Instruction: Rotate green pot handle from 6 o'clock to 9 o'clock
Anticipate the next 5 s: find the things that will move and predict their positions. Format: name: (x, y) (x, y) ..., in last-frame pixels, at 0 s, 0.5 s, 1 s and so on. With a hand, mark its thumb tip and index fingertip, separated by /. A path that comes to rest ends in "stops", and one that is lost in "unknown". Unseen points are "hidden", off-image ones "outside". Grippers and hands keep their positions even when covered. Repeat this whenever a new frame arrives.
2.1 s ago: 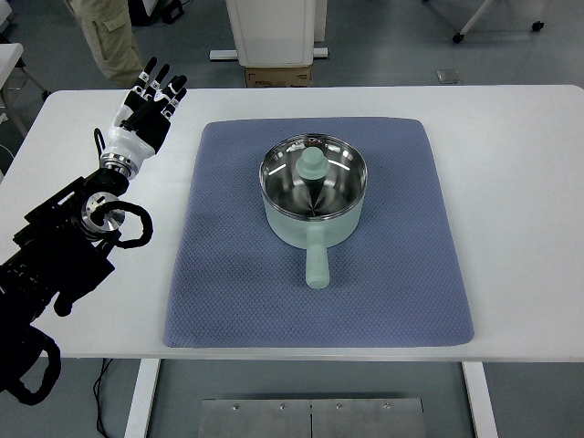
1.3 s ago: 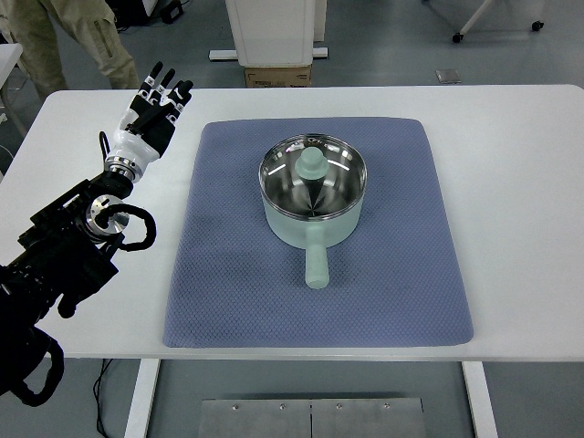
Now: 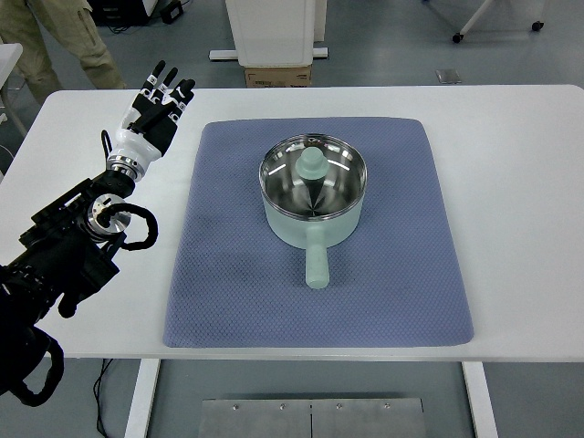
black and white robot hand: (173, 104)/(163, 62) (178, 93)/(171, 45) (209, 60)/(196, 15) (262, 37)/(247, 0) (324, 78)/(341, 0) (368, 153)/(431, 28) (389, 203)/(485, 68) (401, 243)/(518, 134) (407, 286)/(538, 215) (389, 308)/(519, 264) (355, 330)/(474, 309)

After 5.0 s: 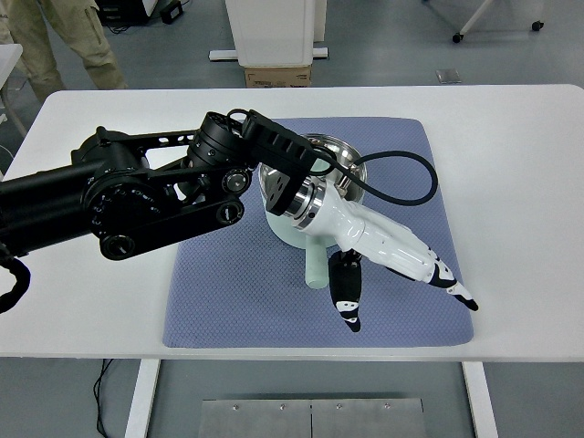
green pot with lid: (313, 196) (313, 196) (313, 196) (312, 196) (311, 196) (308, 196) (307, 196) (306, 195) (302, 194) (298, 193) (294, 191)
black and white robot hand: (357, 330)/(476, 308) (327, 324)/(440, 314) (293, 318)/(398, 320) (256, 315)/(356, 325) (236, 311)/(332, 326) (216, 299)/(307, 317) (211, 287)/(302, 308) (206, 277)/(296, 301) (190, 267)/(277, 295) (174, 256)/(259, 288) (158, 246)/(241, 279)

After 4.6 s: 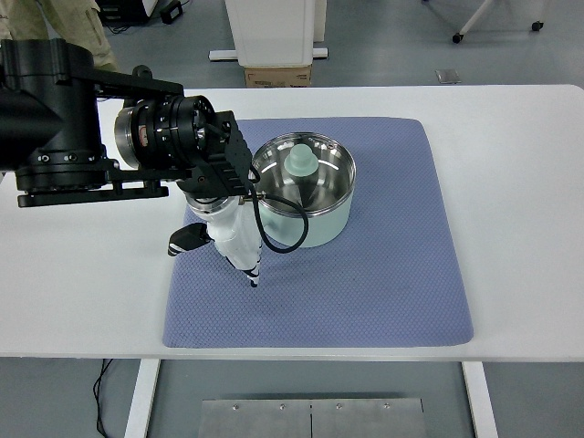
green pot with lid: (297, 193) (293, 190) (289, 188) (287, 185) stops
black and white robot hand: (171, 254)/(255, 287) (155, 244)/(238, 277) (141, 234)/(222, 267) (129, 223)/(209, 254) (121, 209)/(200, 239) (119, 204)/(197, 236) (136, 234)/(218, 266) (198, 266)/(293, 283) (282, 276)/(395, 262) (362, 200)/(460, 122) (377, 101)/(417, 24)

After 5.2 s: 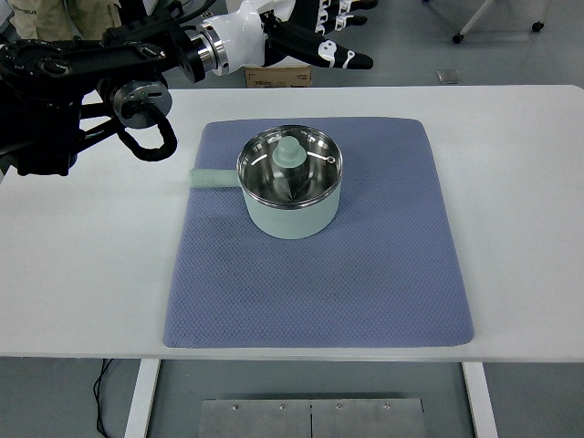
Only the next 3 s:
black and white robot hand: (371, 64)/(385, 0) (301, 20)/(263, 0) (247, 31)/(202, 1) (224, 57)/(176, 29) (220, 76)/(173, 53) (213, 84)/(168, 66) (207, 92)/(163, 78)

